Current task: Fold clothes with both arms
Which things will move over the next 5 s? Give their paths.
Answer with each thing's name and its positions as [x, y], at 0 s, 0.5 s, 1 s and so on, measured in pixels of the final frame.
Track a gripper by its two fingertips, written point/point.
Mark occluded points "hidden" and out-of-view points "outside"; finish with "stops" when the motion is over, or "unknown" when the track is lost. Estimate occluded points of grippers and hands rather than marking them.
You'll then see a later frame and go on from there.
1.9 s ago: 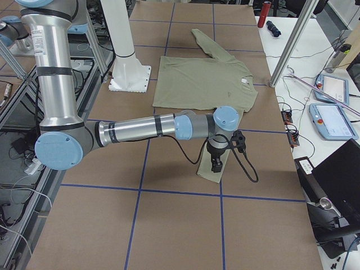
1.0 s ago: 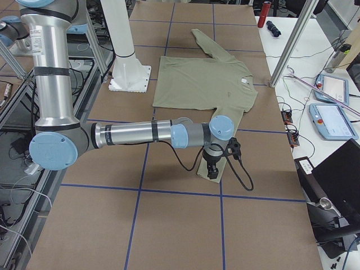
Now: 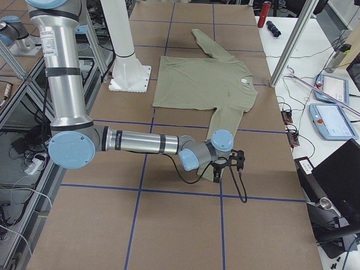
olive green long-sleeve shirt: [209, 88] [209, 88] [209, 88] [209, 88] [209, 88] [209, 88] [209, 88] [208, 86] [207, 84] [207, 83] [206, 81]
robot's right gripper: [218, 162]/[216, 179] [220, 166]/[217, 182] [217, 170]/[214, 184] [218, 172]/[215, 184] [220, 173]/[218, 185] [219, 177]/[218, 182] [222, 168]/[222, 169] [224, 123]/[224, 124] [225, 78]/[225, 79] [228, 60]/[228, 61] [227, 57]/[227, 57]

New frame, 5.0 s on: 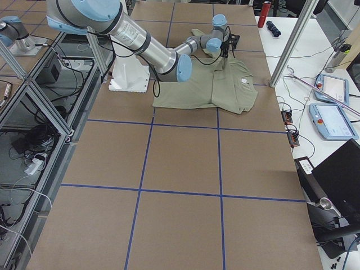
robot's left gripper: outside outside outside outside outside outside/[204, 2] [203, 6]/[202, 8] [202, 13]/[201, 16] [200, 18]/[199, 21] [197, 24]/[196, 27] [196, 26]/[194, 30]
robot's right gripper: [227, 57]/[227, 57] [223, 54]/[223, 54] [222, 52]/[222, 52] [221, 50]/[221, 50] [220, 47]/[219, 48] [222, 38]/[218, 48] [227, 44]/[222, 55] [227, 58]/[222, 70] [227, 66]/[222, 78] stops

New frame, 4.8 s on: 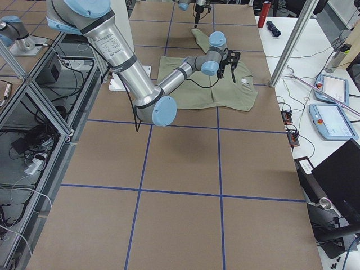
robot's left gripper: [197, 25]/[195, 28] [196, 28]/[194, 31] [195, 29]/[194, 32] [195, 30]/[194, 32] [196, 32]/[196, 32] [196, 30]/[196, 30] [202, 39]/[202, 39] [213, 59]/[214, 59] [213, 86]/[213, 86] [213, 95]/[213, 95] [209, 90]/[212, 90]
robot's right gripper: [227, 65]/[222, 77] [227, 65]/[222, 77] [227, 66]/[222, 78] [226, 66]/[222, 78] [225, 67]/[221, 79] [223, 69]/[218, 82] [224, 75]/[219, 87] [227, 90]/[223, 103] [229, 103]/[226, 118] [229, 106]/[226, 121] [226, 103]/[222, 117]

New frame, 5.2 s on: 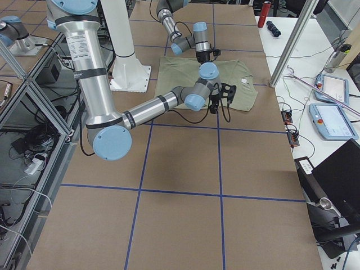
robot's left gripper: [205, 83]/[208, 83] [198, 62]/[199, 62] [195, 56]/[196, 56] [195, 56]/[196, 56] [195, 56]/[196, 56] [195, 56]/[196, 56] [194, 55]/[195, 55] [179, 52]/[181, 53] [169, 53]/[171, 57] [165, 55]/[167, 59] [163, 57]/[164, 60]
robot's right gripper: [222, 98]/[217, 112] [195, 90]/[188, 102] [173, 90]/[166, 101] [163, 94]/[156, 105] [159, 99]/[153, 108] [158, 101]/[153, 108] [153, 104]/[153, 104] [154, 100]/[154, 100] stops

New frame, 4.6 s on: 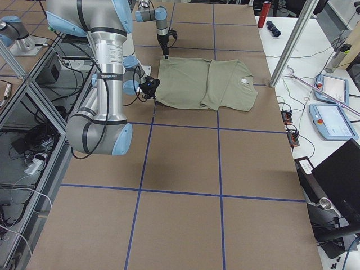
olive green long-sleeve shirt: [205, 83] [205, 83] [205, 83] [209, 83] [214, 83] [219, 83] [222, 83] [224, 84] stops
robot's left gripper: [165, 56]/[167, 60] [162, 57]/[164, 61] [161, 59]/[161, 59] [157, 50]/[157, 50] [181, 47]/[181, 47] [208, 47]/[208, 48] [223, 51]/[223, 51] [230, 53]/[230, 53] [233, 54]/[233, 54] stops
robot's right gripper: [155, 99]/[155, 99] [155, 98]/[155, 99] [156, 98]/[155, 98] [158, 94]/[157, 94] [178, 89]/[178, 89] [213, 93]/[213, 94] [234, 100]/[234, 100] [239, 100]/[239, 101] [242, 102]/[242, 103] [242, 103]/[242, 104] [243, 95]/[239, 103]

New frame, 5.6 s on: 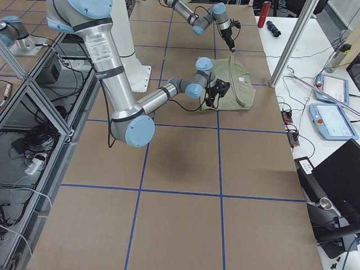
olive green long-sleeve shirt: [226, 84] [226, 84] [225, 84] [225, 84] [222, 85] [211, 88] [200, 91] [192, 93] stops
robot's left gripper: [231, 51]/[233, 53] [230, 51]/[232, 53] [230, 51]/[232, 53] [230, 51]/[232, 52] [230, 51]/[232, 52] [227, 49]/[228, 51] [217, 47]/[218, 47] [209, 48]/[211, 49] [204, 50]/[206, 51] [197, 56]/[199, 57] [193, 62]/[196, 64]
robot's right gripper: [220, 96]/[213, 107] [210, 98]/[202, 108] [206, 101]/[200, 110] [205, 105]/[201, 110] [202, 106]/[202, 106] [182, 101]/[182, 101] [155, 93]/[155, 93] [146, 92]/[143, 96] [163, 90]/[155, 99] [182, 90]/[174, 101] [189, 94]/[182, 105]

